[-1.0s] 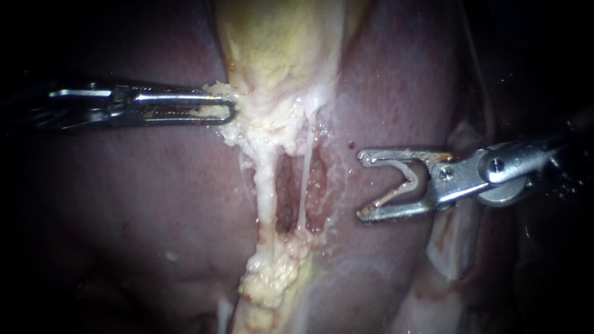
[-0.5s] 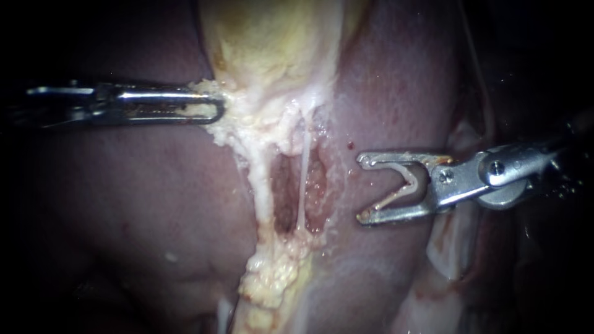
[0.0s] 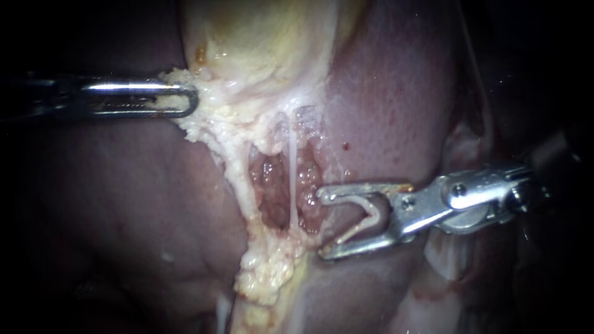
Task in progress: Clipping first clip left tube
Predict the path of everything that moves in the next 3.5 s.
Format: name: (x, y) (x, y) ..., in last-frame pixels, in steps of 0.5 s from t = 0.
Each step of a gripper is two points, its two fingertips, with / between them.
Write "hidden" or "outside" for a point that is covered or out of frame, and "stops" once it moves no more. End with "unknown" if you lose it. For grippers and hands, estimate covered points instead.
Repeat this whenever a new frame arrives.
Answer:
white surgical clip: (356, 216) (320, 218) (296, 227) (272, 237) (249, 240) (243, 258) (239, 260) (234, 251)
thick white duct: (244, 192) (245, 194) (244, 194) (243, 193) (240, 193) (236, 202) stops
right gripper: (318, 193)/(320, 254) (286, 197)/(286, 254) (260, 209)/(264, 263) (235, 221)/(243, 273) (211, 224)/(217, 274) (205, 241)/(211, 293) (201, 247)/(206, 287) (198, 245)/(200, 263)

